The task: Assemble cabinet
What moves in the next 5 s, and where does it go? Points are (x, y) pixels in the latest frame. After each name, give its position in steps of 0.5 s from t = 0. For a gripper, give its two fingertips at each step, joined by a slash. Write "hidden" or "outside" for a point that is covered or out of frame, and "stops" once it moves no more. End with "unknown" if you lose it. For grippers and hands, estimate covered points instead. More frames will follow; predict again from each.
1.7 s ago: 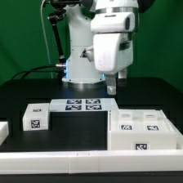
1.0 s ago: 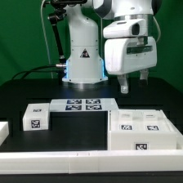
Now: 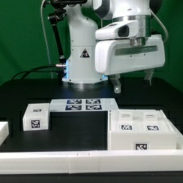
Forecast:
gripper: (121, 92)/(145, 87) (118, 93)/(149, 89) (117, 95)/(150, 92) (115, 99)/(148, 96) (114, 109)/(148, 107) (117, 116)/(151, 115) (117, 116)/(151, 116) (115, 121)/(148, 121) (115, 125)/(149, 124) (113, 126)/(147, 124) (122, 126)/(136, 125)

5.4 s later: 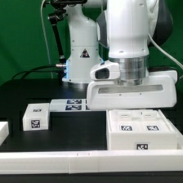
white cabinet body with two doors: (140, 132) (142, 131) (142, 127) (141, 124) (139, 121) (138, 119) (137, 118) (135, 118) (137, 120) stops
gripper: (128, 126)/(135, 125) (128, 124)/(136, 124) (129, 111)/(137, 110) (128, 104)/(136, 104) (126, 97)/(134, 96) (126, 89)/(133, 88) (126, 85)/(133, 84) (125, 72)/(131, 72) (125, 73)/(131, 72) (110, 76)/(145, 72) (89, 90)/(122, 87)

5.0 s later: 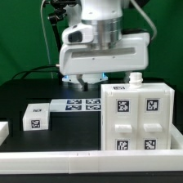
small white cabinet top block: (36, 117) (36, 117) (36, 117) (36, 117) (36, 117) (36, 117) (36, 117) (37, 117) (42, 112) (55, 92) (65, 79)
gripper: (89, 90)/(122, 87) (64, 93)/(97, 91) (62, 95)/(94, 92) (33, 100)/(65, 98) (25, 104)/(57, 102) (24, 109)/(55, 106) (21, 114)/(52, 112) (26, 115)/(48, 113) (27, 114)/(49, 112) (44, 87)/(67, 84) (54, 73)/(79, 70)

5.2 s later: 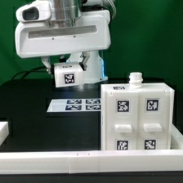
small white cabinet top block: (68, 74) (83, 61) (101, 56) (118, 53) (128, 57) (135, 62) (141, 67) (141, 67) (143, 67) (144, 66) (142, 66)
gripper: (54, 73)/(79, 70) (67, 59)/(94, 56) (87, 54)/(115, 51) (98, 51)/(128, 49) (115, 59)/(146, 56) (117, 61)/(148, 58) (118, 66)/(149, 63) (120, 66)/(151, 63) (120, 66)/(152, 63) (123, 65)/(154, 62) (120, 65)/(151, 62)

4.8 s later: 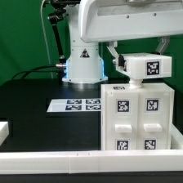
small white cabinet top block: (144, 66) (139, 67) (139, 67) (141, 68) (141, 67) (140, 66) (139, 65) (140, 66) (142, 68) (143, 69) (143, 67)
gripper: (122, 65)/(152, 62) (117, 66)/(148, 63) (117, 67)/(148, 63) (119, 67)/(151, 64) (119, 66)/(150, 63) (119, 65)/(150, 63) (118, 65)/(149, 63) (118, 65)/(149, 63) (120, 67)/(152, 65) (120, 67)/(152, 65) (122, 65)/(153, 63)

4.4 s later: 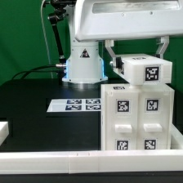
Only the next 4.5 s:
small white cabinet top block: (143, 69) (143, 68) (144, 66) (141, 69) (138, 72) (138, 73) (138, 73) (137, 73) (135, 73) (133, 73)
gripper: (120, 67)/(153, 65) (121, 65)/(153, 63) (122, 65)/(153, 63) (118, 65)/(149, 64) (115, 70)/(145, 69) (116, 72)/(147, 71) (116, 72)/(147, 71) (116, 72)/(147, 70) (117, 73)/(149, 70) (120, 73)/(151, 69)

